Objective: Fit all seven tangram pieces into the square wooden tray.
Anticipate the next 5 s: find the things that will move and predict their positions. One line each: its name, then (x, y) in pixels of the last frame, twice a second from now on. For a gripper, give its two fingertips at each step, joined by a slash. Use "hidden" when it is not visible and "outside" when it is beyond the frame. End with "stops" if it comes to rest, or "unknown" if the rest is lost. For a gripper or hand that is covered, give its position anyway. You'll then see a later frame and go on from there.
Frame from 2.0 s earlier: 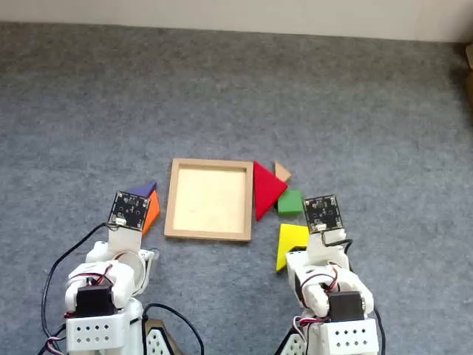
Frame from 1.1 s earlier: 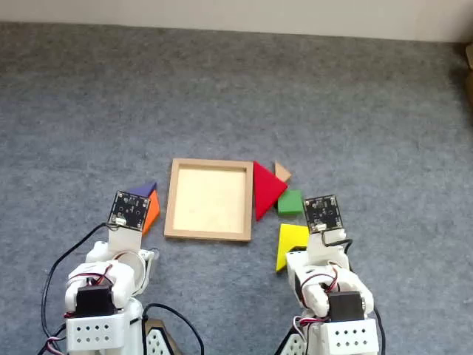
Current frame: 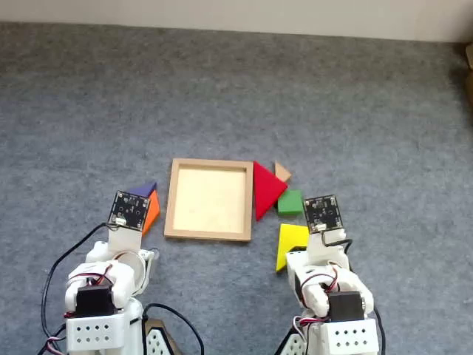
yellow large triangle: (296, 242) (296, 242) (296, 242) (296, 242) (296, 242) (296, 242) (302, 244) (307, 237) (300, 223) hidden hidden
right gripper: (316, 265)/(307, 266) (328, 253)/(319, 252) (324, 238)/(315, 234) (306, 243)/(288, 234) (305, 246)/(279, 230) (305, 248)/(280, 231) (310, 251)/(289, 236) (316, 243)/(295, 231) (299, 221)/(276, 217) (257, 206)/(234, 210) (243, 198)/(220, 203)

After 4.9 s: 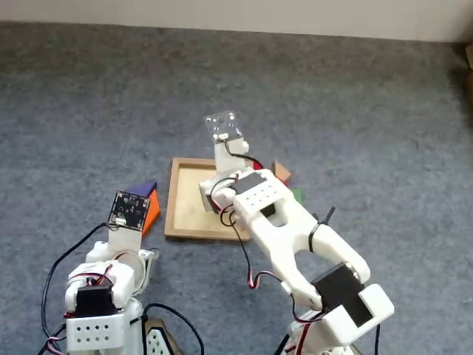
right gripper: (243, 198)/(220, 203) (243, 199)/(220, 203) (243, 200)/(220, 203) (242, 201)/(220, 203) (243, 202)/(220, 204) (249, 203)/(225, 205) (261, 202)/(239, 204) (273, 195)/(249, 196) (281, 186)/(257, 185) (278, 182)/(253, 180) (273, 176)/(250, 175)

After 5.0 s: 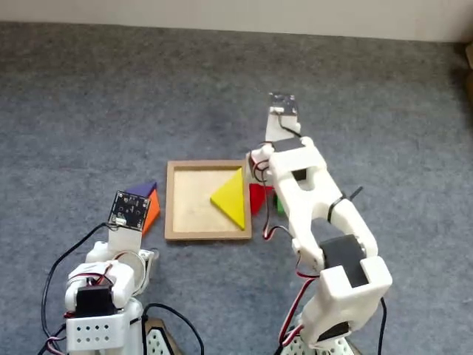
red large triangle: (261, 184) (255, 182) (233, 176) (214, 172) (214, 178) (214, 182) (212, 179) (210, 178) (208, 180) stops
right gripper: (273, 176)/(250, 175) (265, 173)/(244, 173) (246, 171)/(225, 167) (230, 175)/(210, 164) (229, 182)/(210, 173) (231, 185)/(211, 181) (234, 183)/(213, 185) (231, 184)/(210, 188) (228, 184)/(208, 189) (227, 188)/(208, 192) (228, 190)/(210, 194)

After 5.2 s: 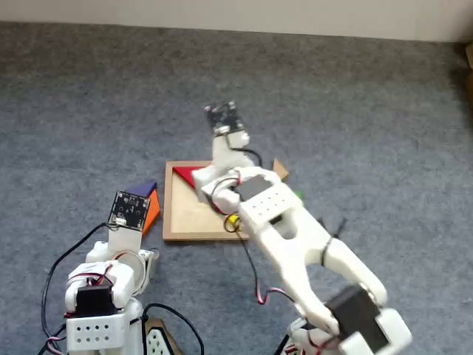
green square: (290, 202) hidden hidden (289, 199) (287, 195) hidden hidden hidden (208, 214) stops
right gripper: (231, 186)/(211, 192) (296, 190)/(271, 190) (303, 202)/(275, 201) (301, 198)/(278, 198) (281, 197)/(258, 200) (237, 206)/(217, 216) (219, 207)/(201, 221) (230, 199)/(211, 213) (247, 190)/(227, 201) (278, 180)/(254, 183) (286, 177)/(264, 178)

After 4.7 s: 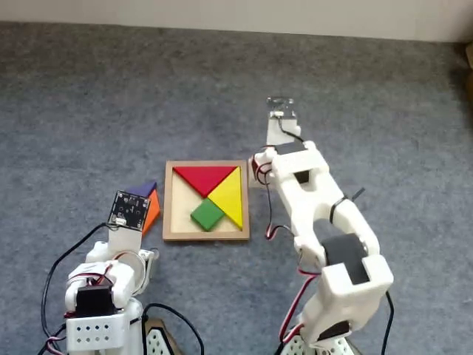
right gripper: (287, 178)/(262, 179) (286, 176)/(265, 177) (287, 175)/(269, 176) (288, 175)/(273, 176) (289, 172)/(275, 173) (283, 175)/(270, 179) (253, 203)/(243, 213) (239, 213)/(231, 224) (232, 217)/(224, 228) stops

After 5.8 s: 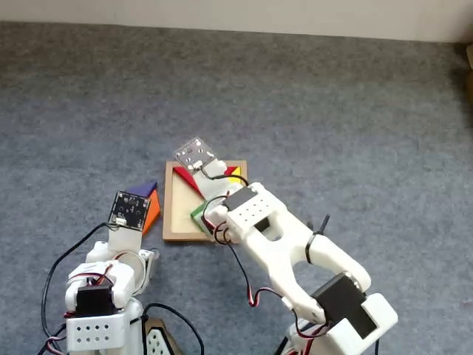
left gripper: (127, 271)/(136, 271) (127, 271)/(136, 271) (127, 271)/(136, 271) (127, 271)/(136, 271) (127, 271)/(136, 271) (127, 271)/(136, 271) (126, 262)/(135, 263) (122, 247)/(132, 249) (116, 223)/(136, 227) (117, 215)/(157, 223) (118, 208)/(174, 220)
right gripper: (233, 220)/(221, 229) (244, 220)/(231, 229) (241, 230)/(230, 237) (242, 228)/(231, 234) (279, 241)/(269, 246) (316, 255)/(307, 257) (318, 258)/(309, 259) stops

